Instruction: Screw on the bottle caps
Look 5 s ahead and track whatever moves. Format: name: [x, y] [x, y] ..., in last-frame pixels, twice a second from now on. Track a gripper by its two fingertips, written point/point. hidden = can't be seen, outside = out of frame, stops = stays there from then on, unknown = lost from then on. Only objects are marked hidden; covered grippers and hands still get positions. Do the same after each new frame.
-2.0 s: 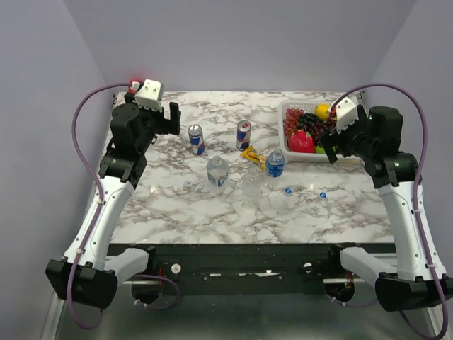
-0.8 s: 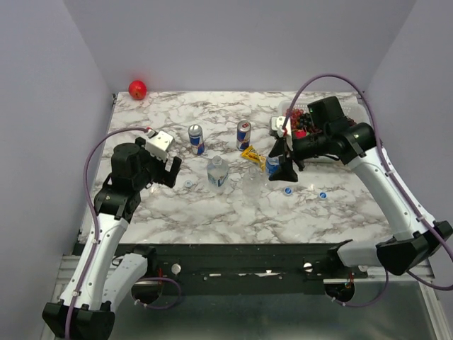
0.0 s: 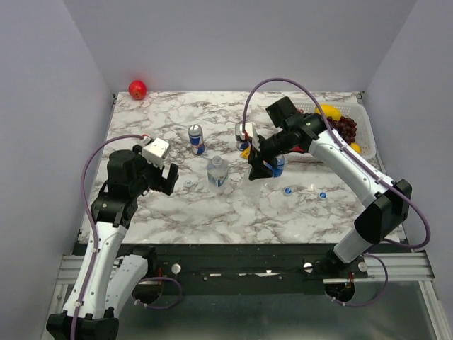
clear unlabeled plastic bottle: [252, 184] [252, 184] [249, 184] [247, 182] [248, 178] [247, 175] [244, 172] [243, 166] [243, 152] [243, 150] [243, 154]
robot's left gripper: [156, 162]/[178, 174] [159, 161]/[181, 173] [191, 167]/[205, 191] [230, 174]/[236, 201] [244, 175]/[248, 201] [249, 177]/[252, 197] [245, 174]/[248, 191] [241, 167]/[246, 185] [238, 154]/[245, 171] stops
robot's right gripper: [249, 178]/[248, 164] [251, 178]/[250, 170] [253, 168]/[252, 160] [260, 176]/[258, 166] [261, 170]/[259, 161] [258, 169]/[256, 160] [291, 147]/[302, 130] [319, 178]/[327, 170] [323, 197]/[329, 184] [322, 199]/[327, 186] [322, 199]/[326, 191]

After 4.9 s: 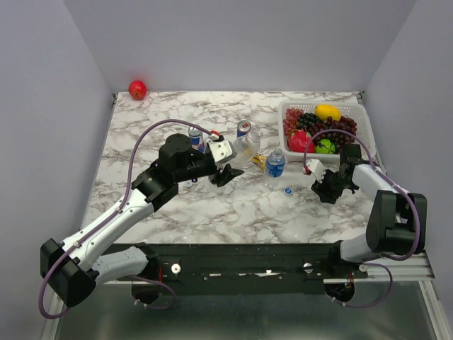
clear unlabeled plastic bottle: [243, 150] [243, 169] [241, 191] [241, 194] [241, 196] [241, 196] [240, 196] [240, 195] [239, 193] stops
blue and white bottle cap: hidden [321, 181] [288, 171] [267, 178] [260, 184] [258, 186] hidden hidden hidden hidden [253, 178]
robot's left gripper: [238, 154]/[244, 171] [238, 175]/[242, 192] [243, 194]/[245, 211] [243, 192]/[245, 210] [242, 193]/[244, 211] [240, 193]/[242, 210] stops
robot's right gripper: [322, 201]/[326, 190] [323, 184]/[325, 177] [291, 172]/[291, 162] [267, 184]/[266, 175] [262, 189]/[260, 180] [263, 189]/[261, 182] [262, 190]/[261, 185] [261, 188]/[260, 182] [259, 190]/[257, 186] [259, 188]/[258, 184] [267, 195]/[264, 169]

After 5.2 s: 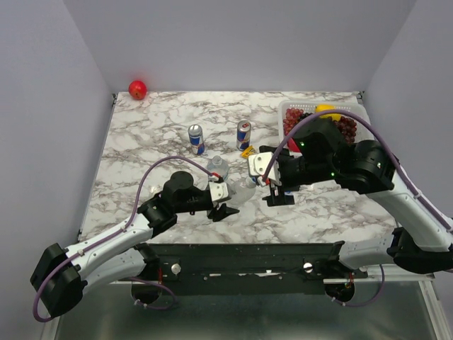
clear unlabeled plastic bottle: [239, 192] [238, 193] [237, 190] [234, 187] [233, 182] [233, 175] [235, 174] [236, 174] [234, 170] [231, 163] [234, 168]
blue and white bottle cap: [253, 180] hidden hidden hidden hidden [244, 159] [247, 158] [249, 157] [245, 152] [240, 143] [244, 150]
robot's left gripper: [237, 194]/[240, 210] [236, 194]/[239, 210] [235, 191]/[239, 207] [233, 190]/[238, 205] [231, 184]/[236, 200] [230, 182]/[235, 197] [232, 180]/[237, 196] [233, 181]/[238, 196] [232, 178]/[237, 193] [229, 173]/[236, 186] [231, 177]/[236, 192]
robot's right gripper: [262, 198]/[258, 167] [254, 201]/[249, 169] [254, 203]/[247, 171] [253, 200]/[248, 168] [259, 201]/[255, 169] [265, 153]/[271, 122] [249, 181]/[245, 150] [245, 183]/[240, 152] [246, 182]/[243, 152] [258, 189]/[258, 160] [245, 166]/[243, 135]

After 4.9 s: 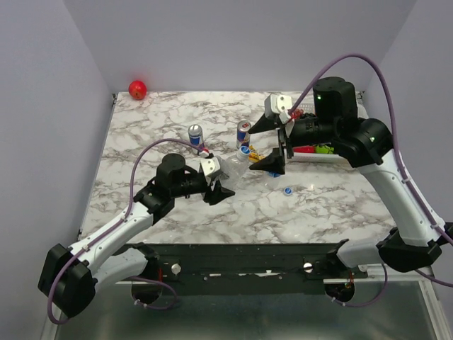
clear unlabeled plastic bottle: [234, 169] [234, 167] [236, 166] [232, 161] [234, 168] [236, 171] [238, 173] [239, 175] [236, 181] [236, 181] [231, 171]
blue and white bottle cap: [244, 150] [246, 149] [248, 147] [241, 141] [245, 149] [249, 154] [253, 158] [257, 164] [256, 174] [256, 175] [251, 164]
robot's left gripper: [230, 178]/[236, 192] [232, 176]/[237, 191] [234, 176]/[239, 190] [230, 170]/[236, 183] [231, 177]/[236, 191] [233, 179]/[237, 194] [236, 178]/[240, 192] [229, 179]/[231, 195] [225, 183]/[226, 199] [226, 182]/[227, 199] [221, 171]/[225, 188]
robot's right gripper: [250, 165]/[248, 133] [241, 173]/[237, 144] [245, 177]/[242, 146] [255, 186]/[254, 156] [250, 167]/[251, 135] [243, 177]/[240, 146] [246, 177]/[244, 146] [257, 173]/[254, 140] [264, 190]/[257, 168] [259, 186]/[254, 170] [249, 170]/[249, 161]

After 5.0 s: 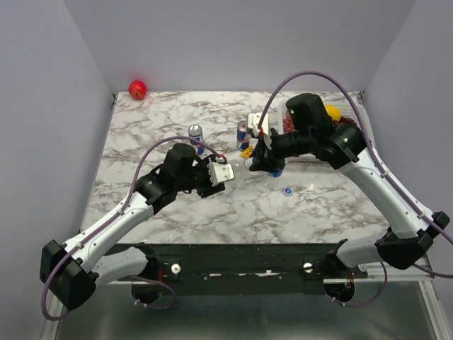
clear unlabeled plastic bottle: [231, 171] [234, 163] [241, 172] [241, 171] [241, 168] [241, 157] [241, 152] [239, 162] [239, 163] [240, 158] [257, 137]
blue and white bottle cap: [251, 164] [249, 150] [257, 161] [259, 159] [258, 154] [255, 140] [253, 134] [251, 145] [251, 145] [251, 140] [273, 115]
robot's left gripper: [221, 170]/[225, 186] [218, 161]/[224, 176] [233, 178]/[235, 194] [236, 176]/[238, 193] [237, 175]/[239, 192] [235, 158]/[243, 173] [230, 157]/[237, 172] [236, 171]/[240, 187] [237, 170]/[240, 186] [238, 168]/[242, 184] [231, 159]/[241, 183]
robot's right gripper: [249, 168]/[249, 159] [249, 134]/[253, 123] [267, 171]/[264, 146] [261, 164]/[258, 146] [257, 162]/[256, 154] [252, 138]/[255, 131] [257, 141]/[262, 122] [253, 151]/[252, 133] [251, 152]/[249, 140] [249, 146]/[249, 138] [261, 130]/[262, 122]

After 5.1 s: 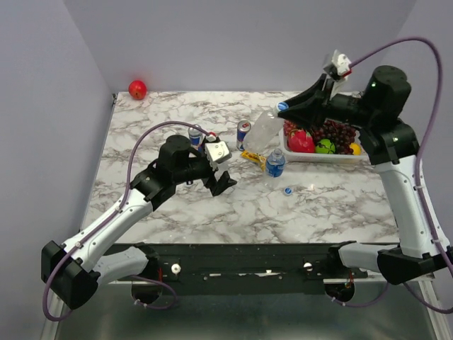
clear unlabeled plastic bottle: [263, 130] [319, 151] [321, 171] stops
blue and white bottle cap: [282, 107] [328, 129] [329, 152] [331, 152] [331, 151] [332, 151] [333, 151] hidden hidden [333, 151] [333, 151]
blue-labeled water bottle: [274, 168] [274, 168] [274, 168] [274, 168] [274, 168] [274, 168] [274, 168] [274, 168] [274, 165] [275, 156] [274, 155]
robot's left gripper: [226, 158]/[237, 181] [223, 148]/[235, 172] [224, 145]/[235, 169] [222, 145]/[233, 169] [222, 145]/[233, 169] [223, 147]/[234, 171] [220, 150]/[231, 173] [208, 146]/[221, 168] [207, 148]/[220, 169] [232, 160]/[239, 183] [258, 158]/[266, 183]
robot's right gripper: [278, 112]/[281, 104] [325, 135]/[330, 130] [328, 155]/[332, 150] [329, 154]/[333, 149] [327, 156]/[334, 150] [327, 152]/[343, 139] [293, 149]/[305, 132] [276, 157]/[285, 140] [274, 154]/[280, 144] [278, 146]/[282, 140] [280, 142]/[283, 135]

